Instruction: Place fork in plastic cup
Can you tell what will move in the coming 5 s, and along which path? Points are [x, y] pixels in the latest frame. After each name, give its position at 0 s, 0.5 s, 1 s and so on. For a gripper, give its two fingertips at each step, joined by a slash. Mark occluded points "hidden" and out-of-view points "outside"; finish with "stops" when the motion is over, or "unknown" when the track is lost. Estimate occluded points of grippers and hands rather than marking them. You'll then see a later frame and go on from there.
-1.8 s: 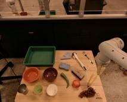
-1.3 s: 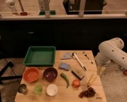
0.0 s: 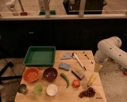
robot's right gripper: [95, 71]/[94, 58] [88, 65]/[91, 54] [88, 65]/[91, 54] [86, 64]/[89, 54] [85, 63]/[88, 53] [85, 63]/[87, 53] [85, 63]/[87, 53] [85, 62]/[87, 52] [86, 62]/[89, 53] [88, 63]/[90, 54] [87, 63]/[89, 55]

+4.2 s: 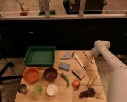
metal fork: [88, 58] [88, 58] [88, 58] [88, 58] [88, 58] [88, 58] [88, 58] [87, 59] [86, 59] [86, 57] [84, 57]
robot's right gripper: [87, 62]/[90, 54] [87, 63]/[90, 55] [87, 64]/[89, 55] [87, 64]/[89, 56] [87, 64]/[89, 56] [87, 64]/[89, 57] [88, 62]/[88, 59] [88, 61]/[88, 60] [88, 61]/[88, 60] [88, 57]/[88, 57] [87, 57]/[87, 56]

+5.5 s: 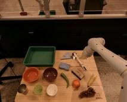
metal fork: [79, 58] [75, 62] [75, 63] [72, 63] [69, 63] [58, 65] [50, 71] [49, 75] [48, 76] [44, 77] [36, 79]
robot's right gripper: [82, 58]/[81, 57] [78, 61]/[78, 61] [77, 62]/[77, 61] [77, 62]/[77, 61] [72, 61]/[72, 60] [61, 62]/[60, 62] [53, 68]/[52, 67] [51, 72]/[51, 71] [51, 72]/[50, 71] [46, 72]/[45, 71] [35, 74]/[34, 74]

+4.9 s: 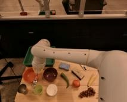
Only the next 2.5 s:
metal fork: [36, 78] [35, 83] [36, 85] [36, 86] stops
robot's right gripper: [37, 73]/[36, 73] [34, 77]/[33, 77] [35, 79]/[34, 79] [36, 80]/[35, 80] stops

